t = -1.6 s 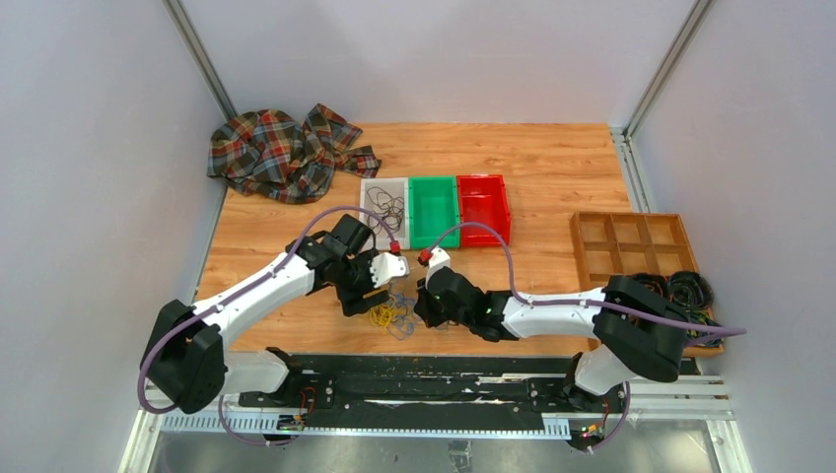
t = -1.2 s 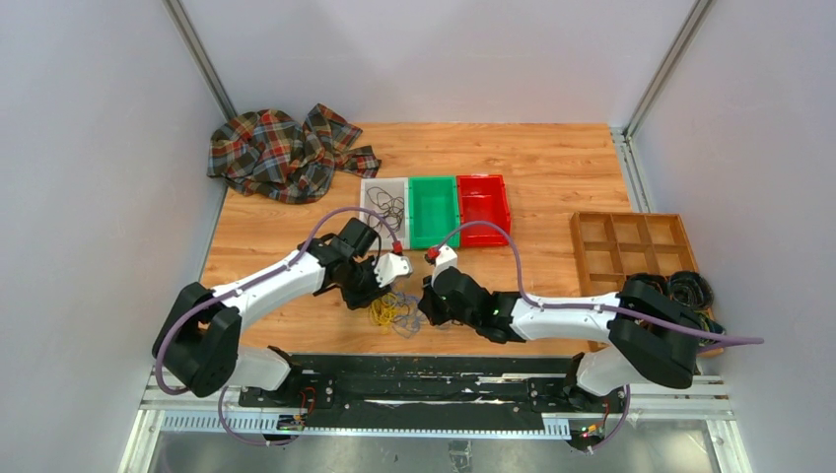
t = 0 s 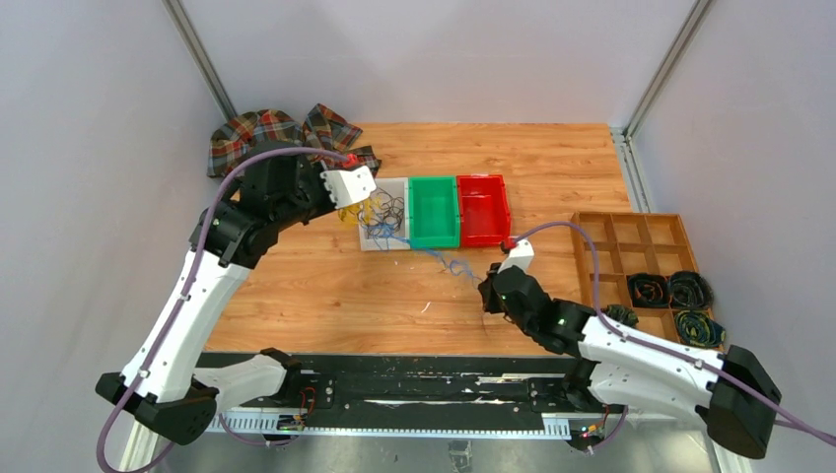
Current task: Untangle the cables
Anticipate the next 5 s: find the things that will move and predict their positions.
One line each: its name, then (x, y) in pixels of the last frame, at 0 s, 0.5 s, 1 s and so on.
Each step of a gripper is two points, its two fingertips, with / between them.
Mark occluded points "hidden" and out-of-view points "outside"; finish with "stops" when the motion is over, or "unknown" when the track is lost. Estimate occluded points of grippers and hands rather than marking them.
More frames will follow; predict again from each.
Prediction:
yellow cable bundle: (361, 209) (358, 206) (359, 215) (376, 264) (371, 260) (372, 261) (373, 261) (377, 262) (379, 263) (382, 268) (382, 289)
blue cable bundle: (415, 247) (410, 261) (391, 283) (331, 325) (350, 315) (350, 315) (350, 315) (351, 315) (352, 315) stops
robot's left gripper: (326, 186)/(326, 186) (304, 149)/(304, 149) (335, 195)/(335, 195) (363, 237)/(363, 237) (358, 233)/(358, 233) (360, 237)/(360, 237) (360, 239)/(360, 239) (363, 237)/(363, 237) (365, 239)/(365, 239) (361, 233)/(366, 248) (360, 251)/(362, 260)
robot's right gripper: (481, 285)/(481, 285) (513, 287)/(513, 287) (479, 281)/(498, 279) (418, 255)/(438, 244) (371, 264)/(389, 248) (365, 249)/(366, 249) (417, 235)/(418, 235) (391, 252)/(406, 241) (355, 250)/(363, 240) (397, 224)/(398, 224) (423, 241)/(423, 240)

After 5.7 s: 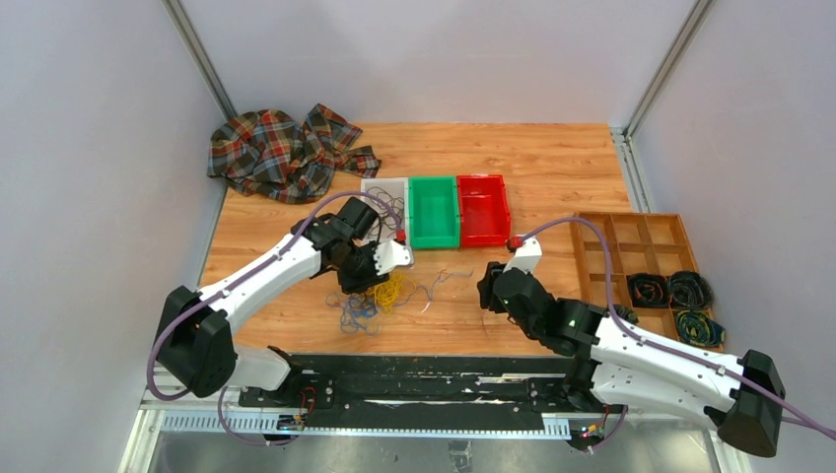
yellow cable bundle: (384, 289) (384, 289) (385, 290) (388, 292) (390, 290) (391, 284) (395, 289) (398, 300) (395, 296) (410, 298) (430, 298)
blue cable bundle: (357, 311) (358, 311) (358, 312) (359, 313) (362, 307) (368, 298) (372, 304) (375, 314) (375, 317) (377, 309) (389, 298)
robot's left gripper: (362, 280)/(364, 292) (361, 284)/(363, 287) (361, 275)/(364, 285) (344, 299)/(345, 315) (348, 301)/(348, 301) (363, 269)/(363, 269) (370, 282)/(370, 282) (370, 292)/(370, 292) (365, 291)/(365, 291) (359, 285)/(359, 286) (355, 282)/(355, 282)
robot's right gripper: (480, 282)/(496, 281) (457, 279)/(476, 276) (439, 283)/(456, 278) (440, 280)/(457, 274) (441, 279)/(458, 274) (424, 284)/(440, 276) (394, 281)/(410, 270) (375, 286)/(386, 274) (387, 273)/(388, 272) (426, 267)/(427, 267) (460, 263)/(464, 262)

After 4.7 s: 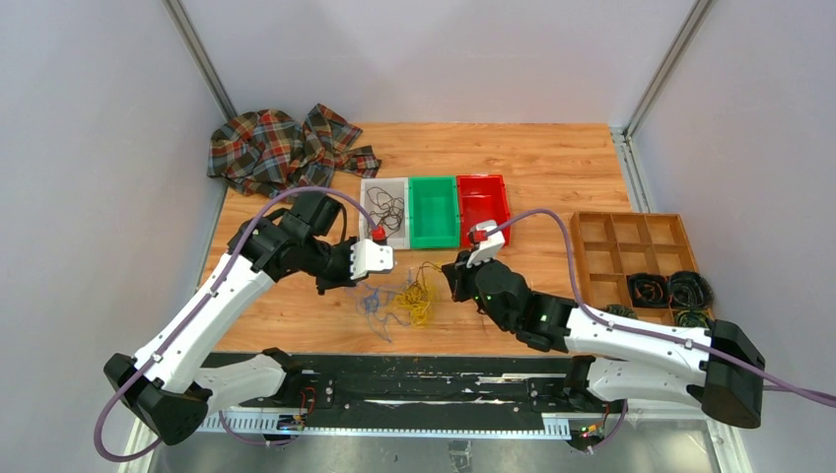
yellow cable bundle: (415, 299) (439, 297) stops
blue cable bundle: (378, 306) (396, 294) (396, 297) (396, 297) (396, 296) (395, 288) (392, 279) (392, 285) (396, 280) (400, 278) (391, 296)
robot's left gripper: (357, 283)/(357, 285) (360, 268)/(360, 278) (380, 271)/(384, 296) (397, 259)/(402, 270) (398, 270)/(398, 272) (397, 240)/(397, 240) (391, 228)/(391, 228) (394, 236)/(394, 236) (396, 231)/(396, 231) (391, 188)/(391, 188) (355, 116)/(355, 116)
robot's right gripper: (444, 265)/(445, 265) (457, 265)/(468, 262) (459, 266)/(472, 262) (465, 269)/(477, 266) (467, 269)/(477, 267) (456, 269)/(471, 265) (404, 249)/(419, 242) (384, 252)/(398, 242) (371, 247)/(382, 239) (378, 264)/(386, 259) (395, 280)/(402, 277)

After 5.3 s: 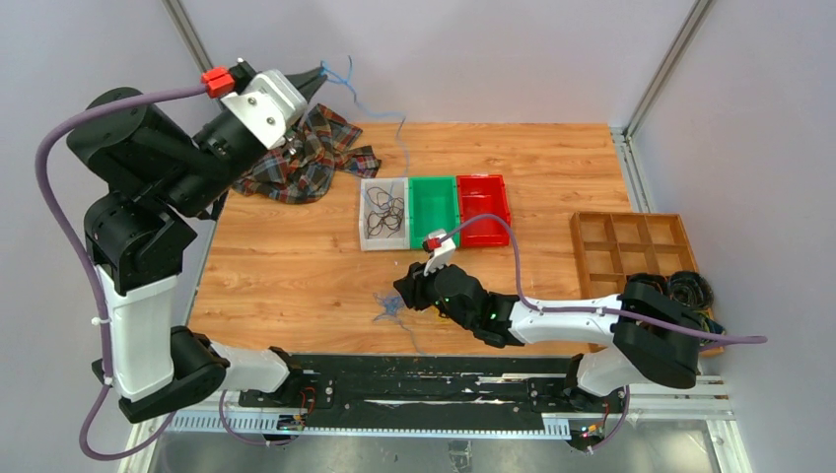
blue cable bundle: (393, 312) (389, 337) stops
robot's left gripper: (326, 72)/(326, 72) (305, 46)/(305, 46) (381, 113)/(381, 113) (430, 126)/(430, 126) (443, 134)/(443, 134) (436, 168)/(436, 168) (428, 198)/(430, 205) (414, 176)/(425, 212) (384, 277)/(386, 309) (388, 301)/(392, 328) (390, 293)/(390, 295)
robot's right gripper: (395, 282)/(403, 278) (400, 288)/(410, 283) (454, 233)/(474, 232) (497, 234)/(518, 236) (512, 251)/(531, 254) (517, 253)/(536, 257) (519, 256)/(538, 260) (519, 256)/(538, 259) (508, 269)/(531, 270) stops

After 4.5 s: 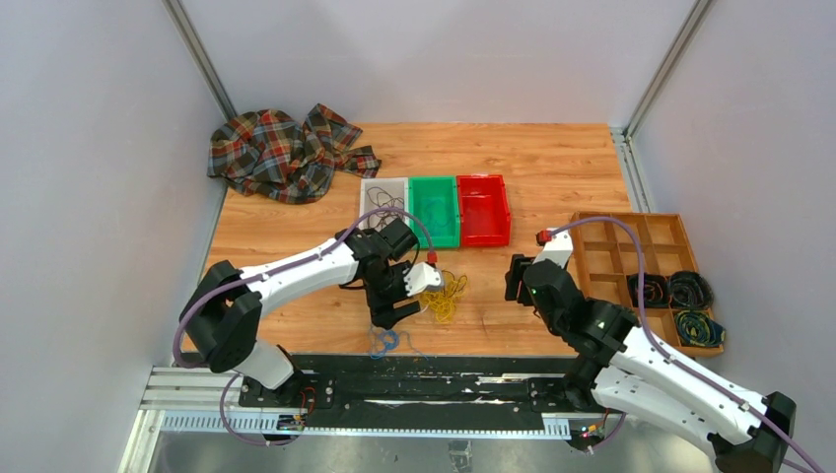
blue cable bundle: (389, 337) (389, 337) (389, 337) (389, 337) (384, 336) (399, 301) (404, 286) (404, 285) (401, 276) (423, 214) (421, 212)
robot's left gripper: (387, 302)/(391, 328) (392, 288)/(392, 289) (379, 298)/(383, 321) (378, 308)/(382, 321) (380, 320)/(380, 320) (397, 257)/(397, 257) (396, 247)/(396, 247) (397, 252)/(397, 252) (409, 236)/(409, 236) (413, 189)/(413, 189) (385, 125)/(385, 125)
robot's right gripper: (508, 274)/(534, 273) (506, 273)/(529, 271) (498, 269)/(522, 267) (494, 273)/(519, 270) (496, 272)/(520, 269) (462, 260)/(489, 252) (412, 272)/(436, 254) (406, 249)/(428, 238) (399, 243)/(413, 237) (404, 258)/(414, 254) (422, 276)/(422, 276)

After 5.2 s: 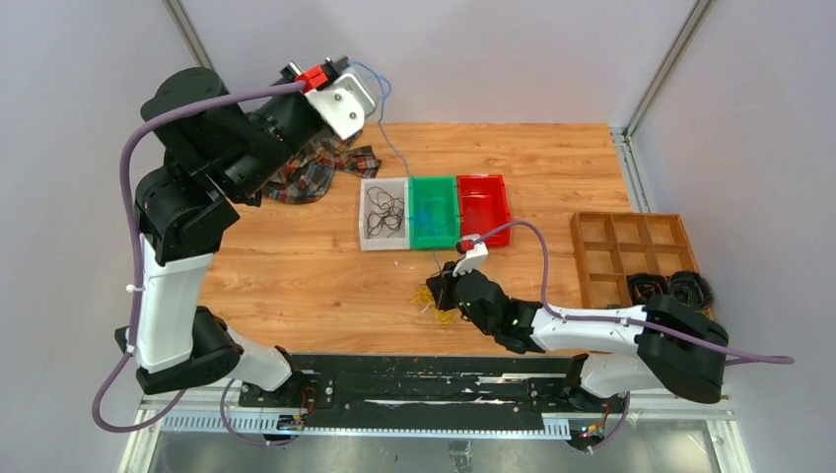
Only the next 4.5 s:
blue cable bundle: (421, 210) (408, 267) (440, 304) (475, 316) (492, 318) (495, 322) (493, 318) (470, 305) (445, 298) (430, 299)
robot's left gripper: (349, 61)/(349, 61) outside (347, 78)/(347, 78) (425, 165)/(425, 165) (434, 169)/(434, 169) (431, 184)/(431, 184) (424, 199)/(431, 231) (427, 199)/(430, 241) (430, 258)/(431, 293) (437, 252)/(439, 264)
robot's right gripper: (428, 280)/(428, 280) (446, 288)/(447, 288) (455, 280)/(455, 280) (481, 274)/(482, 274) (496, 273)/(497, 273) (501, 276)/(502, 276) (502, 271)/(503, 271) (480, 255)/(481, 255) (437, 249)/(437, 249) (428, 254)/(429, 254)

